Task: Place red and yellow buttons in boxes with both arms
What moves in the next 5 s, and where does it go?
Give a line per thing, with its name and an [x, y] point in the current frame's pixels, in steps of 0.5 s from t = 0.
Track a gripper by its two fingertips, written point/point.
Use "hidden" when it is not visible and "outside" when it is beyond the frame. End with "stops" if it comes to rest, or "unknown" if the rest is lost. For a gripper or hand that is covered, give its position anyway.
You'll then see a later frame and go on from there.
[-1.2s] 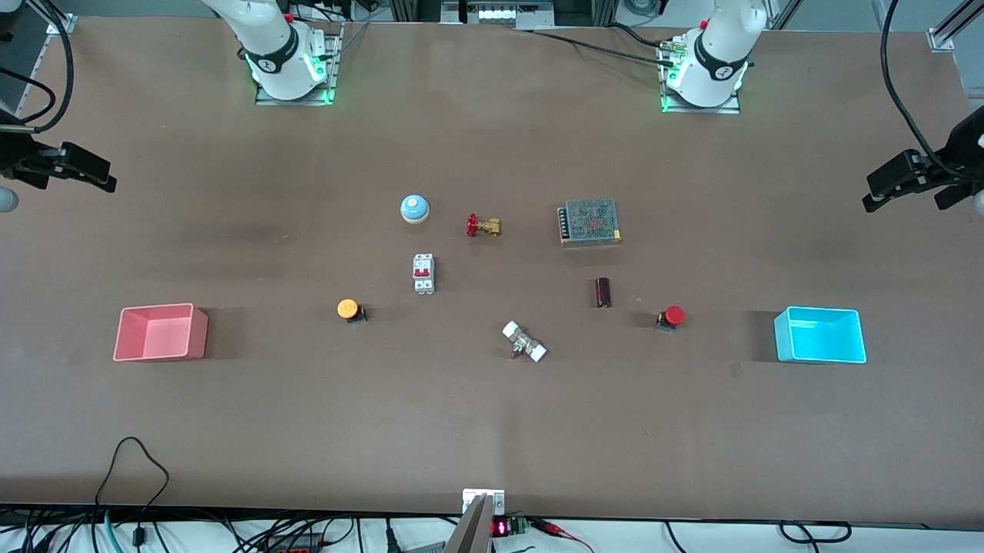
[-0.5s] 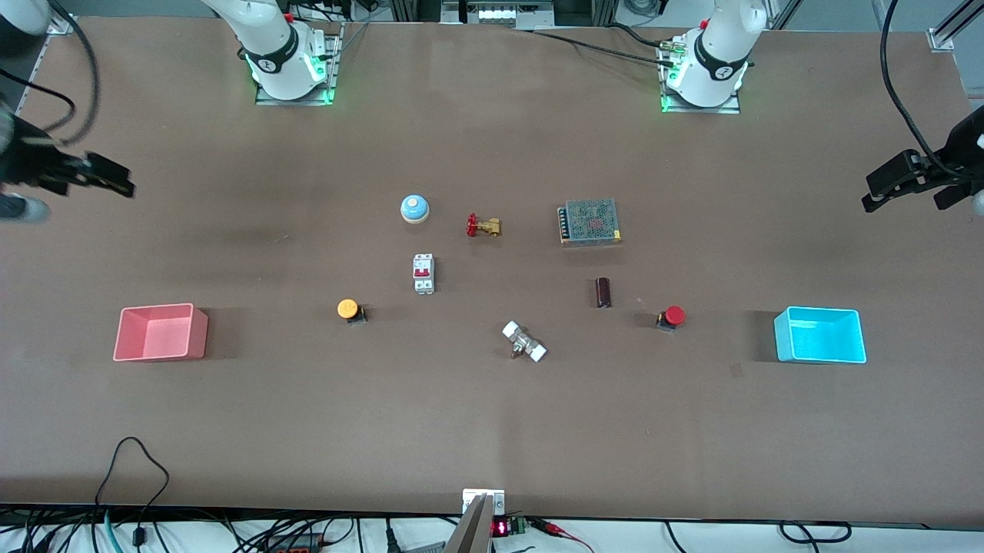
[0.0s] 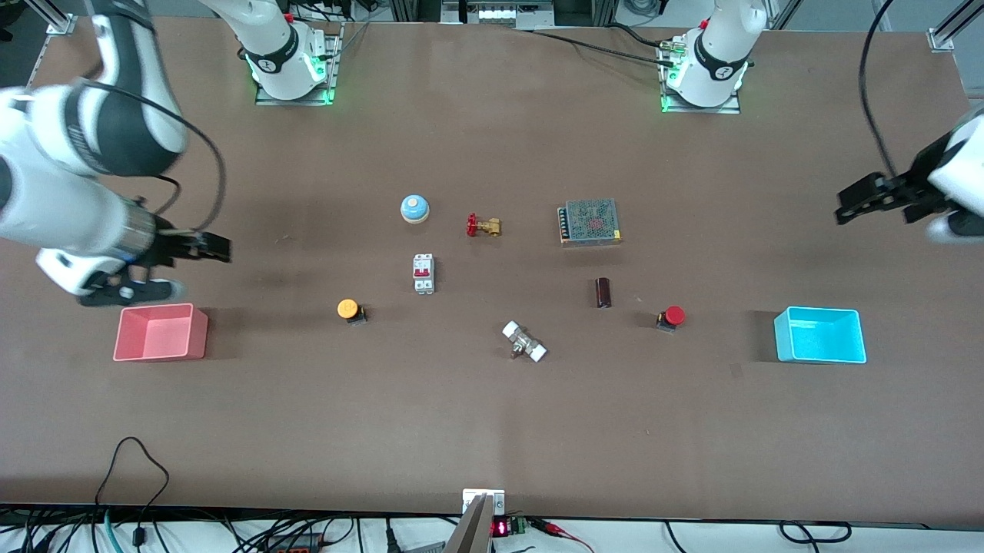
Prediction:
red push button: [670, 318] [670, 318] [670, 318] [670, 318] hidden [669, 319] [682, 323] [740, 327] [787, 328] [831, 328] [817, 328]
robot's left gripper: [841, 218]/[904, 217] [749, 269]/[802, 268] [684, 312]/[730, 310] [657, 323]/[699, 318] [651, 317]/[690, 312] [657, 316]/[680, 314] [671, 320]/[689, 318] [730, 325]/[749, 322] [793, 326]/[812, 325] [826, 324]/[845, 323] [811, 323]/[829, 322]
robot's right gripper: [172, 261]/[223, 257] [262, 292]/[310, 288] [306, 313]/[351, 307] [320, 316]/[363, 309] [329, 318]/[370, 311] [332, 320]/[373, 313] [333, 319]/[373, 312] [342, 316]/[365, 312] [340, 319]/[360, 315] [243, 337]/[264, 338] [146, 328]/[167, 330]

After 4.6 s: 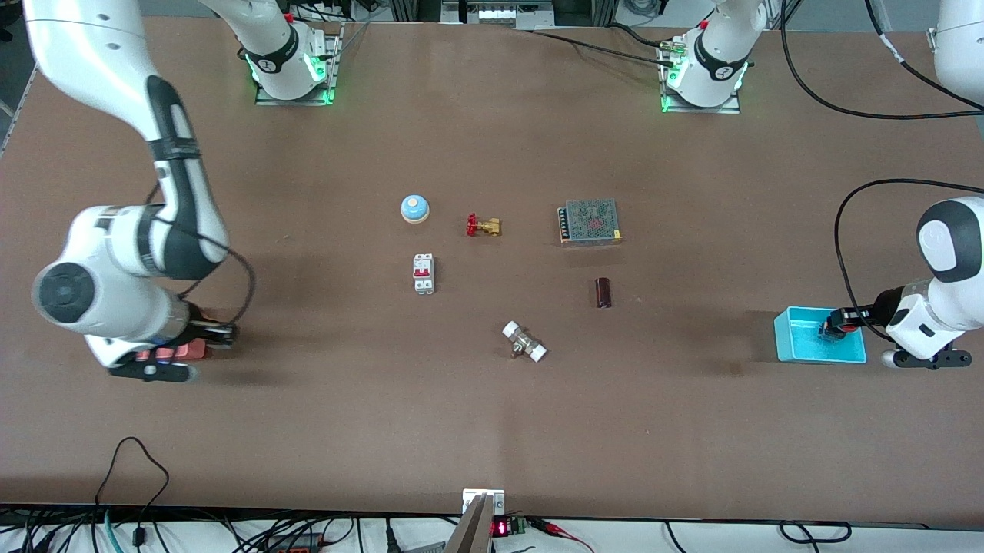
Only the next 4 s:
red push button: [836, 327] [812, 329] stops
robot's left gripper: [830, 324]/[849, 323] [808, 325]/[826, 325] [808, 331]/[831, 330] [813, 350]/[851, 351] [809, 341]/[857, 341] [852, 295]/[911, 292] [876, 225]/[944, 223] [876, 213]/[945, 211] [868, 209]/[938, 208]
robot's right gripper: [211, 335]/[232, 337] [139, 327]/[161, 329] [153, 324]/[173, 325] [147, 331]/[167, 332] [153, 331]/[173, 332] [142, 332]/[177, 333] [96, 329]/[144, 330] [70, 289]/[122, 287] [74, 253]/[130, 253]

